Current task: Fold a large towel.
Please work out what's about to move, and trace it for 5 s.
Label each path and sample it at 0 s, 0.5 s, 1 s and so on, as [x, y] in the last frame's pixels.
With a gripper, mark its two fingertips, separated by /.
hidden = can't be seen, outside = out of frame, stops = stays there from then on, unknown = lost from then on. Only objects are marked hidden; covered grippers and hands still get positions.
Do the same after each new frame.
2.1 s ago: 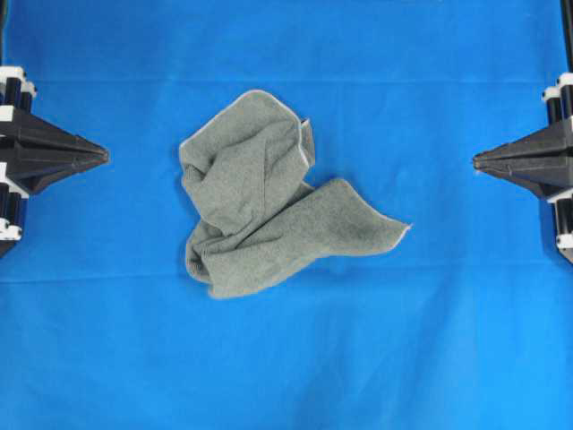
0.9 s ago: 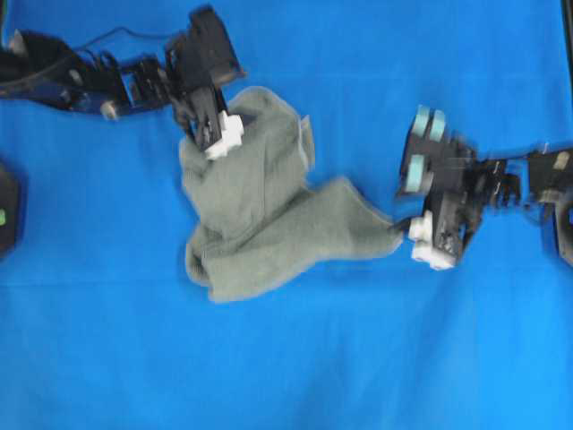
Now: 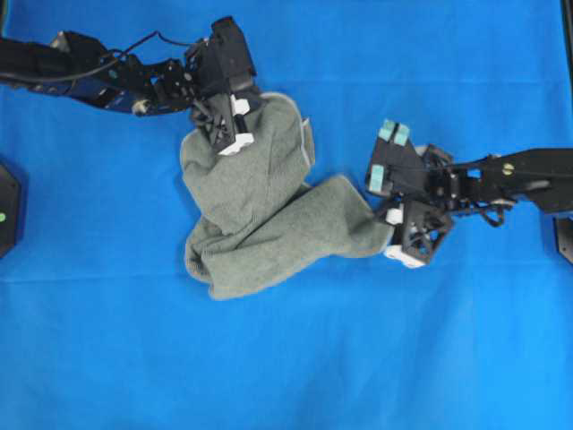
grey towel: [270, 203] [280, 170] [300, 72] [273, 45] [260, 180] [282, 184] [291, 148] [298, 130] [290, 197] [290, 202] [290, 203]
robot's left gripper: [259, 101]/[261, 108] [234, 9]/[237, 18] outside outside outside [48, 22]/[46, 31] outside outside [155, 155]/[157, 162] [153, 223]/[154, 230] [140, 221]/[136, 267]
robot's right gripper: [378, 227]/[382, 212] [423, 159]/[429, 141] outside [561, 15]/outside outside/[568, 108] [531, 41]/[538, 14] [513, 7]/outside [506, 3]/outside [452, 189]/[463, 175] [433, 252]/[442, 238] [426, 294]/[447, 248]

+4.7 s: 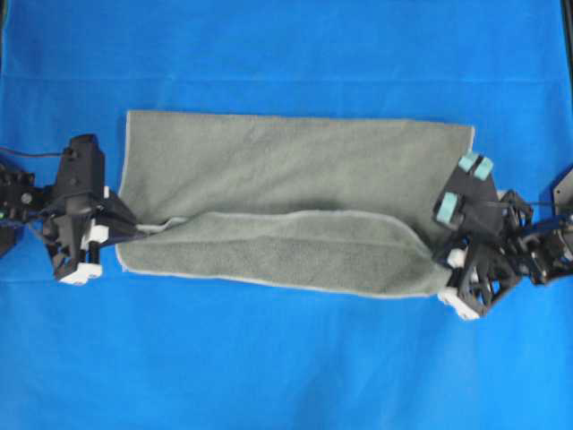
grey towel: [290, 202] [289, 203] [289, 203] [289, 203] [289, 203] [289, 202] [291, 147] [313, 117] [344, 112] [372, 136] [432, 151]
robot's left gripper: [149, 229]/[149, 237] [138, 222]/[133, 274] [145, 127]/[153, 181] [164, 93]/[181, 140] [162, 101]/[176, 136] [160, 121]/[163, 128] [150, 78]/[153, 87] [147, 102]/[149, 112] [214, 220]/[214, 231] [376, 295]/[376, 307] [478, 318]/[480, 330]
robot's right gripper: [431, 267]/[439, 252] [427, 304]/[446, 257] [433, 201]/[466, 155] [428, 132]/[463, 97] [418, 159]/[447, 125] [424, 152]/[434, 139] [443, 97]/[455, 83] [462, 52]/[476, 33] outside outside outside

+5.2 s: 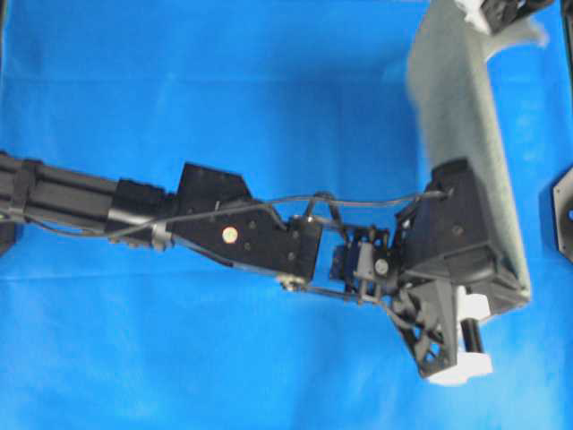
grey towel: [466, 152] [421, 157] [354, 170] [335, 173] [325, 173] [323, 173] [321, 173] [321, 173] [320, 174] [319, 170] [324, 149]
robot's left gripper: [521, 326]/[523, 339] [415, 325]/[418, 334] [291, 318]/[294, 326] [257, 302]/[270, 332] [246, 269]/[263, 313] [214, 129]/[224, 182] [225, 42]/[244, 95] outside/[275, 23] [260, 5]/[286, 38] [266, 21]/[271, 27] outside
robot's right gripper: outside outside [309, 3]/outside [289, 11]/outside [284, 10]/outside [364, 55]/outside [420, 74]/[448, 19] [387, 41]/outside [371, 44]/[399, 9] [377, 33]/[386, 19] outside

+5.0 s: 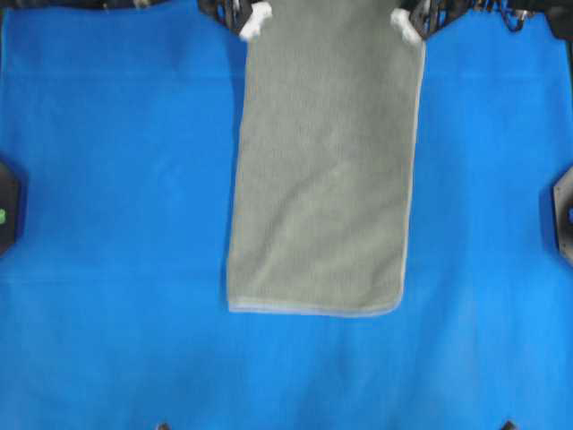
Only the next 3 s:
grey towel: [324, 148] [319, 190] [318, 209] [318, 224] stops
robot's left gripper: outside [252, 80]/[255, 88] [240, 239]/[240, 249] [239, 260]/[238, 271] [232, 289]/[219, 337] [215, 262]/[197, 318] [123, 165]/[113, 225]
robot's right gripper: outside [394, 97]/[402, 79] [387, 235]/[391, 215] [373, 267]/[378, 234] [373, 338]/[370, 284] [399, 316]/[392, 253] [491, 227]/[489, 159]

